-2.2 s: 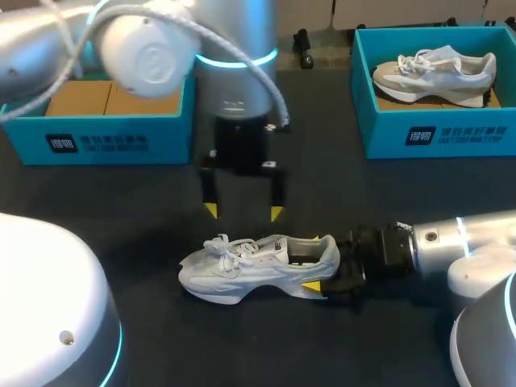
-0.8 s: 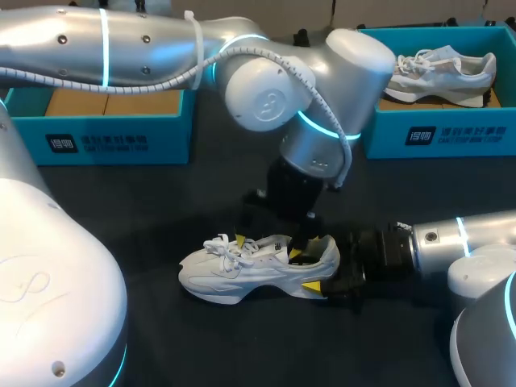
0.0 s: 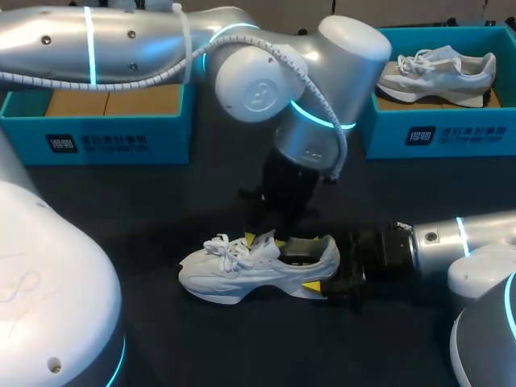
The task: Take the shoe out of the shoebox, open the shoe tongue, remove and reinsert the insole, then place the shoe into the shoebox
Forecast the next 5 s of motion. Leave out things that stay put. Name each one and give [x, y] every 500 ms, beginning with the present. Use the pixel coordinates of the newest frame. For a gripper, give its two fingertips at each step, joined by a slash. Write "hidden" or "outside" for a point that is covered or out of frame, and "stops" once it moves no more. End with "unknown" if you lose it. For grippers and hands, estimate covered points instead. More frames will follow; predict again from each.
robot's left gripper: [250, 244]/[269, 248] [252, 242]/[258, 243] [237, 237]/[239, 238] [202, 238]/[204, 238] [188, 256]/[199, 255] [177, 243]/[209, 238] [201, 213]/[227, 213] [238, 204]/[239, 204] [253, 202]/[254, 203] [265, 218]/[265, 218] [274, 220]/[274, 220]

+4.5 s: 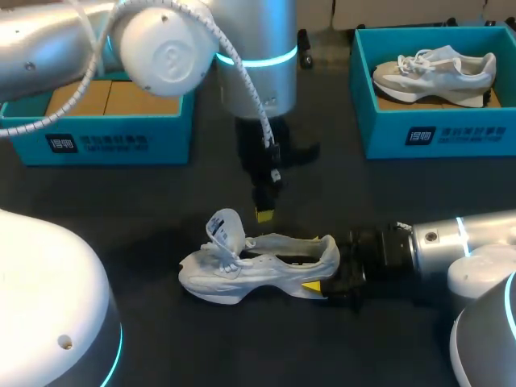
robot's left gripper: [265, 218]/[265, 218] [274, 220]/[274, 220] [289, 243]/[289, 244] [292, 257]/[292, 257] [287, 261]/[287, 261] [283, 264]/[283, 265] [278, 277]/[278, 277] [274, 280]/[274, 281] [274, 274]/[273, 286] [274, 272]/[275, 283] [273, 271]/[273, 279]

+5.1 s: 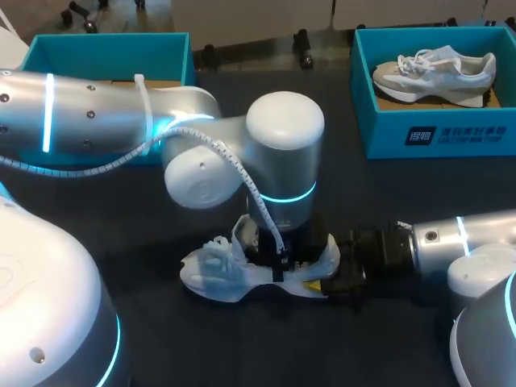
blue insole: [260, 271] [260, 269] [260, 267] [259, 264] [256, 258] [255, 255] [258, 264] [259, 267] stops
robot's left gripper: [273, 271]/[273, 278] [271, 268]/[272, 276] [273, 266]/[273, 268] [270, 259]/[270, 260] [267, 251]/[267, 252] [261, 243]/[260, 244] [268, 240]/[267, 250] [267, 246]/[266, 255] [271, 256]/[270, 264] [277, 263]/[275, 275] [279, 268]/[276, 283]

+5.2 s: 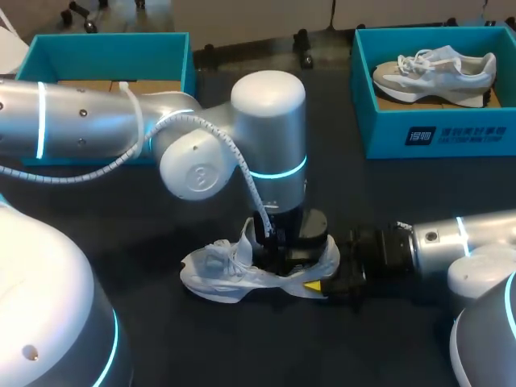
blue insole: [260, 271] [260, 270] [260, 267] [258, 262] [259, 256] [266, 250] [278, 248] stops
robot's left gripper: [280, 268]/[278, 284] [280, 267]/[279, 277] [280, 259]/[280, 260] [274, 256]/[274, 257] [270, 249]/[270, 251] [279, 241]/[279, 242] [294, 239]/[294, 240] [296, 231]/[300, 248] [286, 223]/[290, 255] [287, 228]/[292, 255] [295, 233]/[302, 255]

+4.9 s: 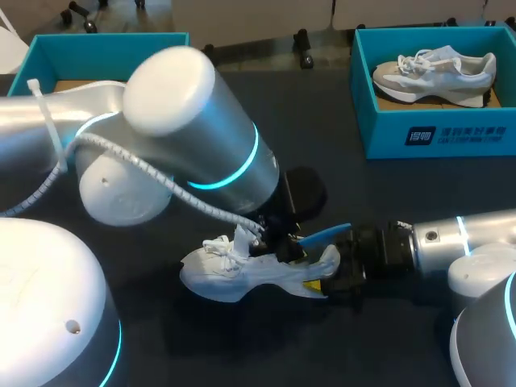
robot's left gripper: [295, 232]/[301, 255] [298, 230]/[306, 253] [305, 229]/[313, 251] [310, 232]/[317, 249] [315, 237]/[317, 241] [306, 229]/[313, 247] [304, 231]/[311, 249] [308, 233]/[313, 247] [305, 235]/[309, 248] [308, 235]/[311, 245] [315, 239]/[316, 242]

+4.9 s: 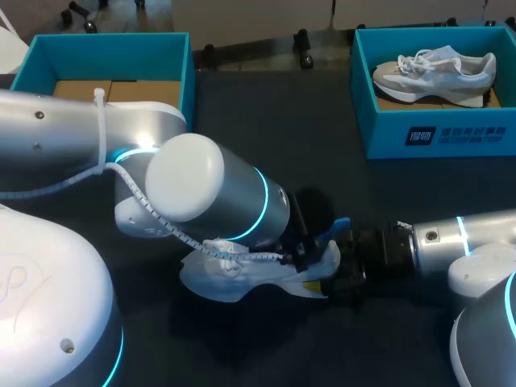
blue insole: [281, 248] [293, 238] [304, 221] [305, 203] [304, 189] [299, 159] [292, 135] [289, 114] [275, 97] [260, 98] [256, 99]
robot's left gripper: [313, 239]/[314, 242] [324, 224]/[325, 227] [336, 203]/[337, 205] [345, 182]/[346, 183] [327, 176]/[328, 178] [326, 132]/[327, 133] [306, 97]/[306, 98] [306, 80]/[306, 81] [287, 59]/[286, 61] [270, 60]/[270, 61] [270, 58]/[269, 59]

